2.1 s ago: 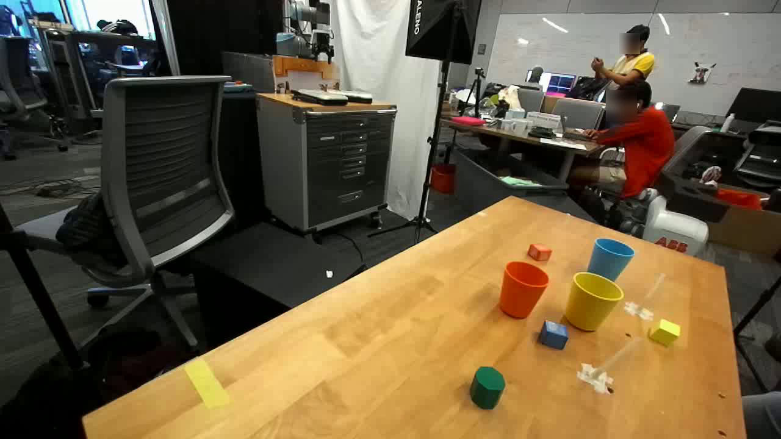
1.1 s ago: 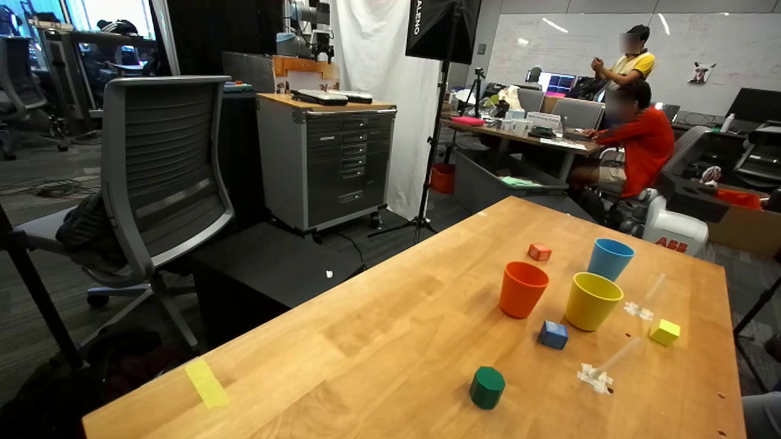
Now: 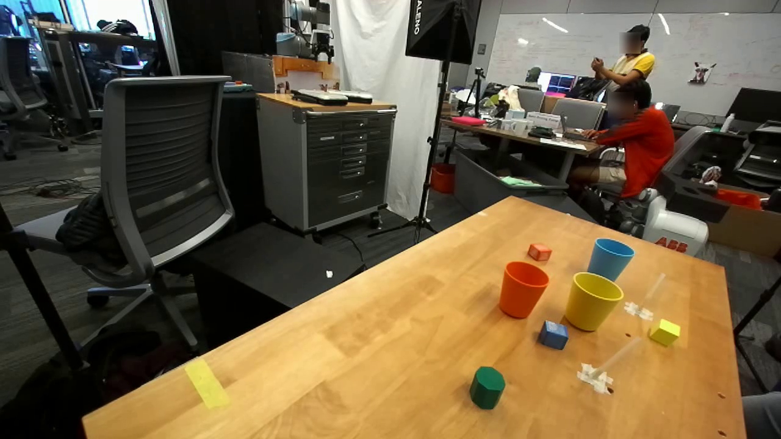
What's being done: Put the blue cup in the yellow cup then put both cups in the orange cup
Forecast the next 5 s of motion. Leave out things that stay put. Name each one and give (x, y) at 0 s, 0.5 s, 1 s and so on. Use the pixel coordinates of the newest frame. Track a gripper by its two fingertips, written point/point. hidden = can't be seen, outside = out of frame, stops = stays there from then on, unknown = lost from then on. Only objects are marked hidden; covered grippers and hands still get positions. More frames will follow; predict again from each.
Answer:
gripper: outside outside outside (743, 196)/(712, 193) (688, 203)/(652, 197) (664, 188)/(626, 177) (647, 204)/(610, 193) (627, 230)/(591, 221) (615, 251)/(579, 244) (611, 259)/(584, 255) (606, 263)/(600, 263)

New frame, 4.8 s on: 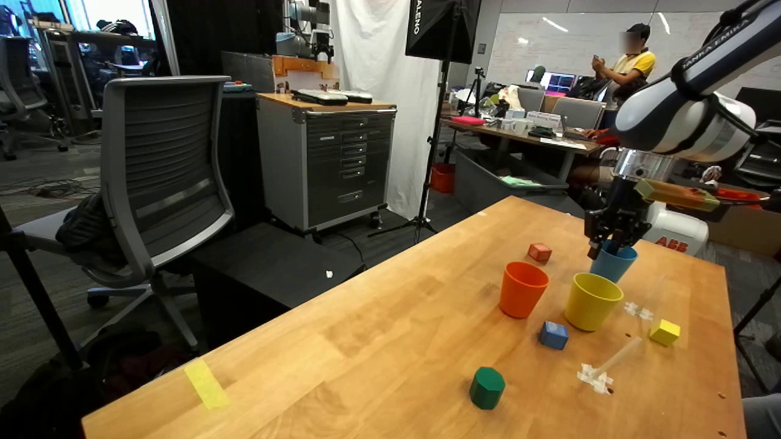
blue cup: (611, 262) (615, 268) (610, 277) (607, 255) (624, 240) (631, 249) (622, 261) (609, 262) (603, 271) (597, 279) (591, 284)
gripper: (609, 261)/(593, 259) (610, 263)/(607, 263) (606, 271)/(604, 271) (606, 247)/(604, 247) (630, 219)/(629, 219) (638, 239)/(637, 239) (623, 252)/(622, 252) (612, 252)/(610, 252) (606, 260)/(604, 260) (596, 275)/(594, 276) (602, 282)/(585, 286)

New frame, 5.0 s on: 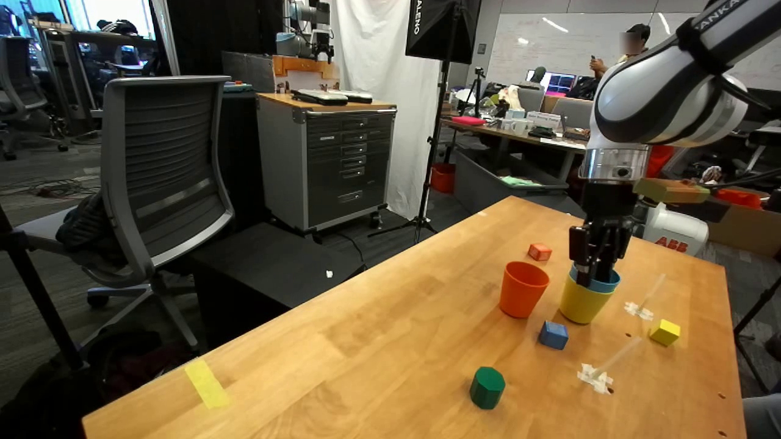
gripper: (602, 282)/(585, 286) (600, 268)/(572, 273) (606, 252)/(580, 255) (615, 241)/(592, 243) (610, 238)/(584, 236) (609, 236)/(580, 233) (609, 240)/(580, 237) (615, 250)/(586, 250) (621, 266)/(591, 268) (616, 275)/(586, 278) (608, 266)/(578, 268)

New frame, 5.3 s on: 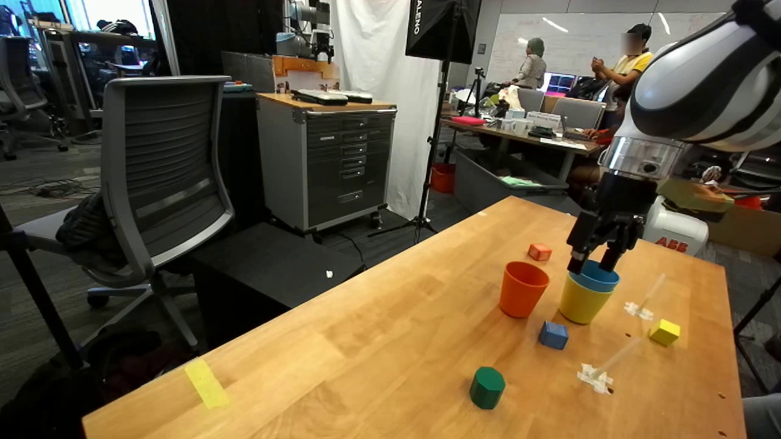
blue cup: (591, 283) (591, 283) (591, 284) (597, 288) (599, 289) (608, 288) (627, 262) (612, 240) (586, 221) (571, 224) (560, 235)
yellow cup: (586, 296) (586, 296) (586, 296) (591, 298) (593, 299) (603, 298) (622, 273) (606, 251) (578, 233) (563, 236) (554, 248)
gripper: (605, 271)/(576, 274) (597, 284)/(569, 288) (594, 293)/(574, 298) (587, 299)/(583, 300) (586, 298)/(584, 299) (598, 293)/(595, 294) (621, 262)/(618, 263) (604, 234)/(600, 235) (571, 219)/(567, 220) (551, 214)/(546, 215) (548, 237)/(543, 238)

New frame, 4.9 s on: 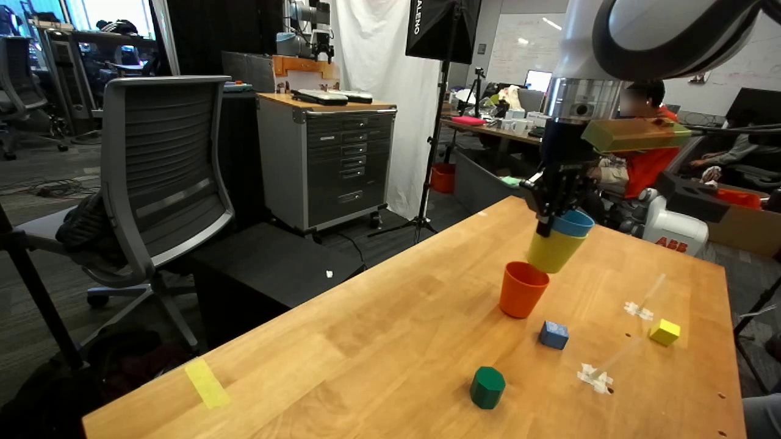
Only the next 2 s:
blue cup: (561, 233) (549, 250) (539, 256) (529, 261) (519, 266)
yellow cup: (555, 245) (545, 263) (536, 269) (527, 273) (517, 278)
gripper: (549, 234)/(544, 235) (537, 243)/(532, 244) (529, 242)/(525, 243) (533, 240)/(520, 244) (550, 233)/(520, 245)

